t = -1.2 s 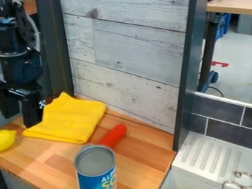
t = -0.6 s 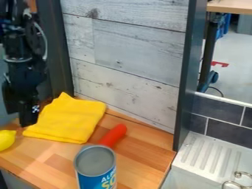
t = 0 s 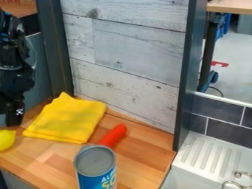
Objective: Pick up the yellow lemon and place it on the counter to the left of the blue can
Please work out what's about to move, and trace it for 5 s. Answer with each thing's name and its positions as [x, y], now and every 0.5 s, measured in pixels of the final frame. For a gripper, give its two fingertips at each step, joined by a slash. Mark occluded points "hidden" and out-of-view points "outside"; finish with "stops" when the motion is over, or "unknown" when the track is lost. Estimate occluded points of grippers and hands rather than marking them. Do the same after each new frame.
yellow lemon: [3, 140] [3, 140] [3, 140] [3, 140] hidden hidden [17, 131] [43, 141] [52, 156] [59, 162] [61, 164]
black robot gripper: [0, 114]/[13, 125] [0, 117]/[15, 129] [0, 121]/[17, 133] [0, 126]/[10, 137] [0, 135]/[7, 145] [0, 134]/[10, 141] [11, 133]/[26, 138] [35, 145]/[52, 150] [43, 159]/[60, 163] [50, 166]/[68, 169] [52, 168]/[71, 172]

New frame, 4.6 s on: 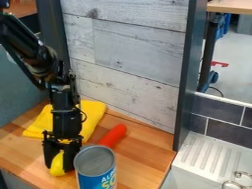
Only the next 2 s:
black robot gripper: [51, 167]/[70, 170] [50, 165]/[70, 169] [44, 149]/[63, 155] [38, 134]/[57, 141] [35, 125]/[53, 133]

